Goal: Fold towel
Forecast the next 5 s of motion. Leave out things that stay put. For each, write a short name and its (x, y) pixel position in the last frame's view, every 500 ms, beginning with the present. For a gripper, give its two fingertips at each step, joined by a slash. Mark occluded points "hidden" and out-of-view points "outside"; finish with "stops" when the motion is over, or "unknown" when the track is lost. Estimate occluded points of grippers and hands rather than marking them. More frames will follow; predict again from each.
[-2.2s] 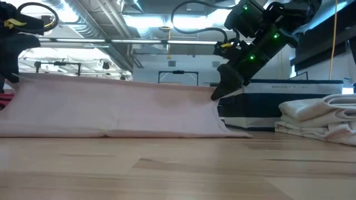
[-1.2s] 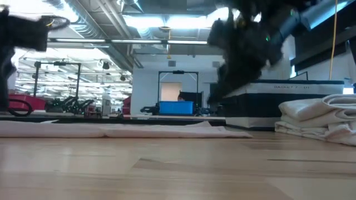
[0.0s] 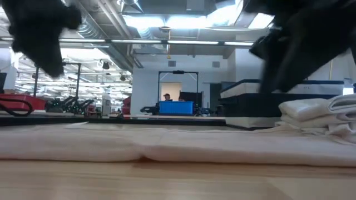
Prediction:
pink towel: (164, 144) (164, 144) (164, 144) (163, 143) (163, 143) (164, 143) (163, 143) (162, 144) (161, 144) (160, 138) (160, 120)
robot's left gripper: (58, 77)/(61, 73) (56, 123)/(60, 122) (57, 130)/(60, 129) (60, 119)/(63, 116) (67, 113)/(70, 109) (58, 116)/(62, 112) (71, 118)/(72, 116) (52, 113)/(52, 113) (50, 113)/(50, 112) (50, 110)/(50, 110) (40, 42)/(40, 42)
robot's right gripper: (283, 95)/(265, 98) (231, 112)/(229, 114) (230, 112)/(228, 113) (230, 112)/(228, 113) (230, 112)/(227, 113) (230, 112)/(227, 113) (229, 106)/(226, 107) (271, 111)/(267, 109) (280, 132)/(275, 131) (269, 123)/(269, 123) (263, 71)/(263, 71)

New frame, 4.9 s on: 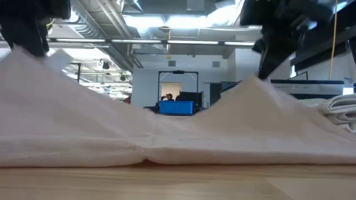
pink towel: (157, 125) (172, 100) (170, 101) (154, 117) (146, 126) (147, 131) (152, 141) (153, 143) (151, 141) (147, 141) (136, 143)
robot's left gripper: (42, 59)/(42, 59) outside outside outside outside (12, 96)/(12, 96) (19, 102)/(20, 101) (21, 83)/(20, 75) outside outside (31, 97)/(20, 92)
robot's right gripper: (261, 82)/(261, 82) (291, 5)/(291, 5) (292, 6)/(292, 6) (272, 87)/(271, 87) (269, 102)/(269, 102) (274, 109)/(274, 109) (265, 105)/(264, 105) (257, 82)/(252, 86) (310, 138)/(286, 136) (333, 146)/(302, 142) (249, 102)/(240, 104)

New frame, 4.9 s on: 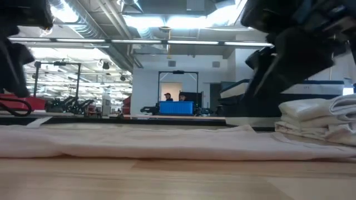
pink towel: (136, 143) (136, 143) (137, 142) (138, 141) (139, 140) (139, 141) (139, 140) (140, 138) (138, 124) (135, 107) (132, 103)
robot's left gripper: (23, 96)/(13, 91) (8, 129)/outside outside outside outside outside outside outside outside (51, 71)/(51, 71) (10, 108)/(10, 108)
robot's right gripper: (258, 103)/(246, 104) (237, 100)/(231, 100) (239, 103)/(229, 102) (251, 146)/(238, 141) (254, 153)/(248, 149) (256, 154)/(244, 148) (258, 155)/(250, 151) (254, 152)/(253, 152) (238, 80)/(237, 80) (228, 84)/(228, 84) (253, 107)/(253, 107)

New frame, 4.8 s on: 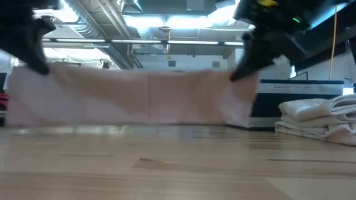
pink towel: (133, 97) (129, 113) (125, 128) (121, 134) (117, 133) (114, 133) (117, 133) (119, 132) (123, 133) (127, 135) (132, 137)
robot's left gripper: (50, 72)/(49, 72) outside outside (1, 66)/outside outside outside outside outside outside outside outside
robot's right gripper: (231, 79)/(231, 79) (273, 124)/(272, 124) (279, 115)/(265, 110) (255, 99)/(251, 108) (234, 125)/(217, 119) (223, 146)/(213, 132) (234, 142)/(224, 131) (198, 121)/(198, 114) (216, 154)/(209, 144) (217, 150)/(209, 141) (210, 145)/(204, 135)

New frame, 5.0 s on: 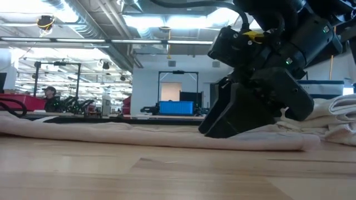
pink towel: (132, 137) (127, 133) (130, 133) (137, 135) (145, 138) (145, 138) (147, 137) (145, 136) (134, 128) (117, 116) (104, 111)
robot's left gripper: outside outside outside outside (63, 54)/(56, 45) (110, 126)/(105, 129) (113, 137)/(108, 143) (112, 138)/(107, 143) (121, 124)/(116, 128) (131, 134)/(128, 138) (53, 108)/(43, 109)
robot's right gripper: (210, 145)/(204, 135) (210, 145)/(203, 135) (220, 152)/(209, 142) (223, 135)/(211, 128) (283, 81)/(281, 104) (296, 112)/(315, 130) (287, 143)/(314, 159) (273, 145)/(281, 150) (263, 112)/(265, 113) (185, 48)/(185, 48) (169, 34)/(170, 35)

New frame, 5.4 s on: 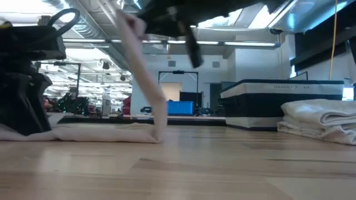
pink towel: (93, 109) (77, 112) (74, 114) (72, 119) (66, 121) (65, 129) (66, 131) (67, 131) (67, 131) (65, 131) (56, 131)
robot's left gripper: (46, 140)/(39, 143) (49, 138)/(40, 141) outside outside outside outside (29, 115)/(23, 113) (16, 126)/(9, 125) (32, 120)/(25, 118) (37, 118)/(30, 116) (37, 127)/(30, 126)
robot's right gripper: (131, 29)/(131, 30) (82, 46)/(83, 48) (82, 56)/(83, 57) (64, 74)/(65, 75) (57, 69)/(68, 83) (38, 49)/(58, 73) (87, 111)/(102, 116) (156, 85)/(162, 91) (146, 110)/(169, 127) (127, 134)/(148, 152) (123, 141)/(135, 153)

